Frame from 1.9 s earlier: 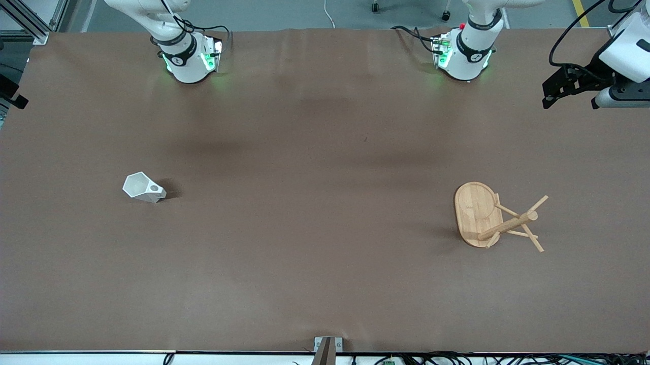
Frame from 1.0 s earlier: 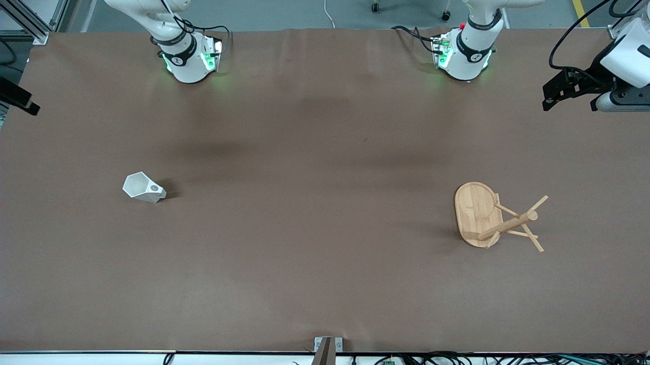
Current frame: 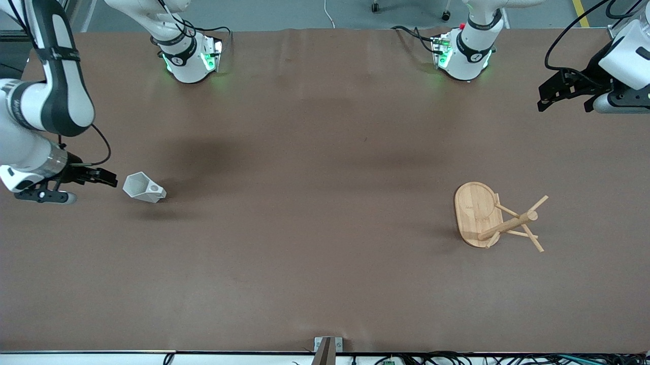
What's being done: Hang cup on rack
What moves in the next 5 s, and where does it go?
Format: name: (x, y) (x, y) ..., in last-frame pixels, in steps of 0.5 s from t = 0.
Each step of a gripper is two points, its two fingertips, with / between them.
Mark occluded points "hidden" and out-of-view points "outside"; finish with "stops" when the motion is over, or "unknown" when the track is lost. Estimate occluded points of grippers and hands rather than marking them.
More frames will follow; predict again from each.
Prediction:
white hexagonal cup: (144, 188) (144, 188) (144, 188) (144, 188) (143, 187) (141, 183) (167, 166) (227, 145) (264, 120) (277, 105) (285, 93)
robot's left gripper: (541, 108)/(584, 108) (540, 107)/(584, 108) (538, 106)/(581, 107) (510, 111)/(551, 116) (459, 102)/(499, 114) (415, 87)/(453, 105) (372, 81)/(405, 107) (341, 74)/(363, 108) (314, 70)/(328, 105) (312, 71)/(322, 105) (298, 65)/(308, 99)
robot's right gripper: (83, 181)/(113, 183) (105, 189)/(133, 190) (115, 193)/(139, 192) (124, 191)/(140, 191) (132, 191)/(135, 191) (125, 186)/(127, 186) (162, 172)/(164, 171) (227, 153)/(228, 152) (265, 131)/(265, 129) (278, 119)/(278, 116) (289, 107)/(290, 105)

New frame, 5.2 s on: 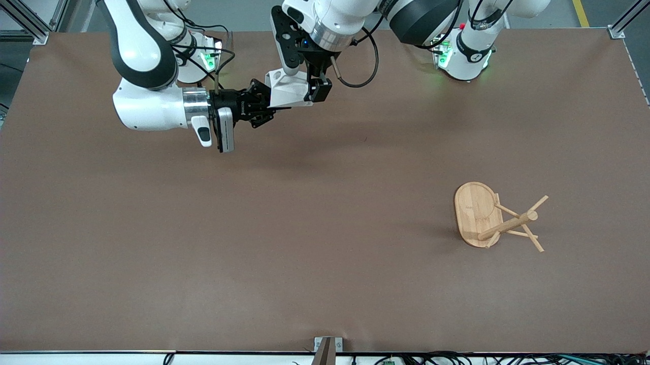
white hexagonal cup: (288, 88) (289, 83) (289, 81) (289, 78) (289, 83) (289, 91) (305, 113) (328, 141) (363, 164) (402, 178) (420, 184)
robot's left gripper: (297, 66)/(306, 99) (293, 70)/(303, 103) (293, 70)/(301, 100) (294, 68)/(301, 95) (296, 72)/(303, 99) (298, 80)/(306, 106) (306, 92)/(317, 117) (334, 124)/(355, 143) (359, 142)/(384, 155) (395, 158)/(421, 166) (425, 162)/(449, 172)
robot's right gripper: (292, 103)/(292, 101) (293, 97)/(294, 95) (295, 96)/(295, 94) (294, 94)/(295, 91) (291, 98)/(294, 76) (247, 119)/(252, 91) (168, 141)/(186, 121) (55, 157)/(88, 148) outside/(35, 135) outside/(8, 110) outside/(23, 114)

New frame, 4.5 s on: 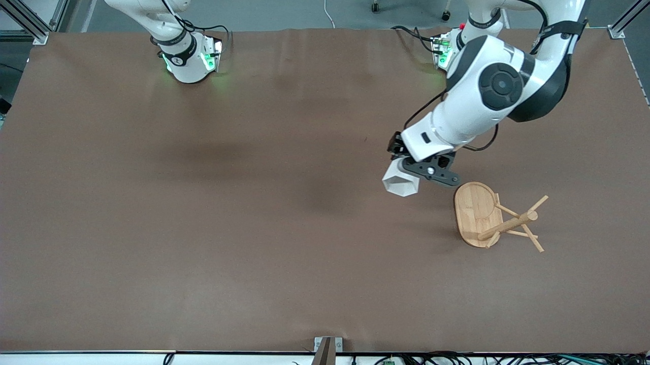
white hexagonal cup: (401, 177) (418, 184) (436, 191) (453, 197) (461, 201) (468, 204) (476, 208) (479, 209) (482, 212) stops
robot's left gripper: (393, 157)/(418, 166) (423, 161)/(447, 171) (437, 171)/(460, 181) (447, 178)/(469, 189) (456, 184)/(478, 195) (464, 187)/(485, 197) (468, 189)/(489, 199) (471, 190)/(492, 200) (472, 193)/(492, 202) (477, 194)/(498, 203) (477, 196)/(498, 204)
robot's right gripper: outside/(6, 110) outside/(23, 114) outside/(14, 111) stops

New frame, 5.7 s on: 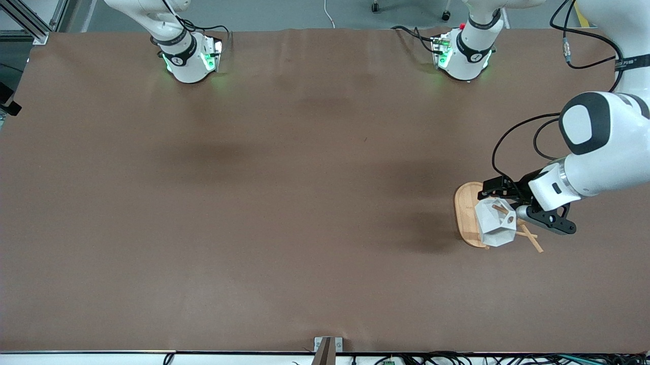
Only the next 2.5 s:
robot's left gripper: (481, 197)/(509, 208) (500, 174)/(533, 181) (544, 153)/(585, 160) (562, 127)/(606, 133) (556, 112)/(602, 115) (553, 108)/(598, 108)

